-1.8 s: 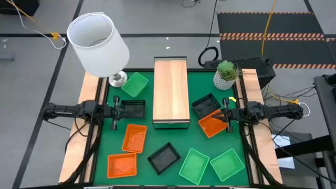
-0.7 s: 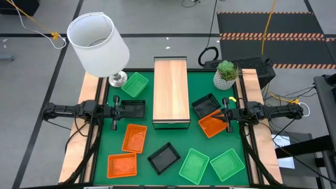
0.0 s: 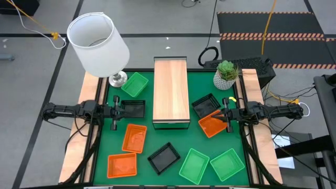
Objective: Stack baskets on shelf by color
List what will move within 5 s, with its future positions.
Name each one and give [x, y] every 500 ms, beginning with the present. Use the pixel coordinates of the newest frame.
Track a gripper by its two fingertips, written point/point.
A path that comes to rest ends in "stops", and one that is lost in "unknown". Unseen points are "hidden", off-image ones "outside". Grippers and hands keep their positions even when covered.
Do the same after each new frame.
robot's left gripper: [131, 114]/[131, 115] [131, 114]/[131, 115] [131, 114]/[131, 115] [131, 114]/[131, 115] [131, 113]/[131, 115] [131, 113]/[131, 114] [131, 113]/[131, 115] [124, 107]/[124, 109] [124, 102]/[124, 104] [138, 112]/[138, 114] [148, 114]/[147, 116]
robot's right gripper: [211, 118]/[211, 118] [211, 118]/[211, 118] [211, 118]/[211, 118] [211, 117]/[211, 117] [215, 109]/[215, 109] [213, 101]/[213, 101] [209, 99]/[209, 99] [206, 101]/[206, 101] [200, 103]/[200, 103] [199, 106]/[199, 106] [201, 98]/[201, 97]

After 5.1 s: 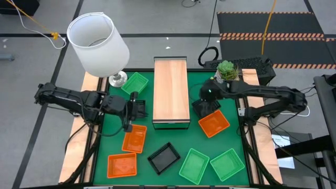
black plastic basket: [206, 106] [206, 106] [206, 106] [205, 106] [204, 106] [203, 105] [202, 103] [203, 95] [203, 81] [196, 63] [175, 54]
robot's left gripper: [148, 114]/[148, 116] [149, 115]/[149, 116] [149, 115]/[149, 116] [149, 115]/[149, 116] [150, 115]/[150, 116] [150, 115]/[150, 117] [150, 115]/[150, 116] [150, 115]/[150, 116] [149, 120]/[148, 121] [148, 122]/[148, 123] [147, 122]/[147, 124]
robot's right gripper: [200, 97]/[200, 97] [203, 97]/[203, 93] [204, 96]/[204, 93] [204, 97]/[204, 94] [203, 97]/[203, 96] [203, 97]/[203, 94] [203, 96]/[203, 95] [208, 89]/[208, 88] [212, 75]/[212, 75] [207, 58]/[207, 58] [187, 47]/[187, 47]

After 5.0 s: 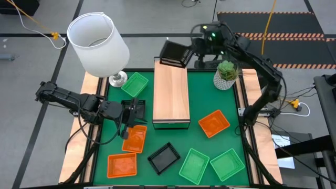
black plastic basket: [175, 54] [170, 54] [171, 59] [174, 64] [174, 69] [174, 70] [174, 70] [174, 70] [173, 69] [170, 67] [170, 66]
robot's right gripper: [187, 47]/[187, 47] [177, 47]/[177, 47] [180, 54]/[180, 54] [182, 60]/[182, 60] [182, 63]/[182, 62] [179, 63]/[180, 59] [181, 80]/[182, 75] [184, 83]/[185, 83] [184, 79]/[184, 79] [181, 76]/[181, 76] [180, 75]/[180, 75]

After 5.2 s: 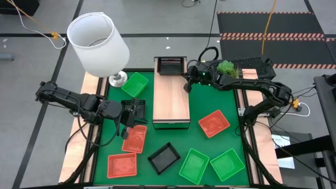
orange plastic basket: [134, 139] [134, 139] [134, 139] [134, 139] [134, 139] [134, 139] [134, 139] [132, 140] [134, 129] [139, 109] [151, 95]
orange plastic basket: [122, 165] [122, 165] [122, 165] [122, 165] [122, 165] [122, 165] [122, 165] [121, 169] [121, 172] stops
robot's left gripper: [148, 122]/[148, 123] [149, 118]/[148, 119] [141, 128]/[141, 129] [134, 133]/[135, 137] [129, 132]/[130, 138] [125, 131]/[128, 137] [125, 133]/[128, 138] [126, 135]/[126, 135] [129, 126]/[129, 127] [136, 98]/[136, 98] [151, 82]/[151, 82]
robot's right gripper: [180, 74]/[180, 74] [181, 74]/[181, 74] [188, 90]/[188, 90] [190, 93]/[190, 93] stops

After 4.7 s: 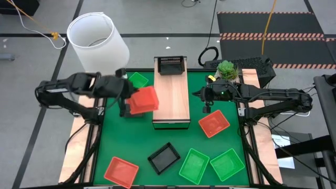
orange plastic basket: [143, 100] [156, 92] [161, 90] [166, 89] [168, 89] [168, 89] [168, 89] [170, 88] [174, 87] stops
robot's left gripper: [140, 89]/[141, 89] [156, 81]/[156, 81] [166, 82]/[165, 82] [168, 78]/[168, 80] [169, 76]/[169, 79] [153, 91]/[153, 91] [151, 97]/[151, 97] [156, 94]/[157, 95] [157, 91]/[158, 92] [158, 91]/[158, 92] [152, 88]/[152, 89]
robot's right gripper: [192, 93]/[192, 93] [193, 94]/[193, 94] [193, 95]/[193, 95] [194, 95]/[194, 95] [194, 95]/[194, 95] [194, 96]/[194, 96] [194, 95]/[194, 95] [194, 95]/[194, 95] [194, 95]/[194, 95] [189, 91]/[189, 91] [191, 86]/[191, 86]

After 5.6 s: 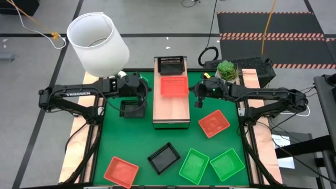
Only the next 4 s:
robot's left gripper: [152, 89]/[152, 90] [152, 90]/[152, 91] [145, 91]/[145, 92] [144, 95]/[144, 96] [146, 94]/[146, 95] [146, 99]/[146, 101] [147, 104]/[147, 105] [149, 106]/[149, 108] [150, 106]/[150, 107]
robot's right gripper: [187, 88]/[187, 88] [186, 87]/[186, 87] [193, 93]/[193, 93] [195, 109]/[195, 109] [202, 127]/[202, 127] [203, 148]/[203, 146] [207, 168]/[206, 164] [207, 173]/[204, 168] [205, 169]/[202, 166]

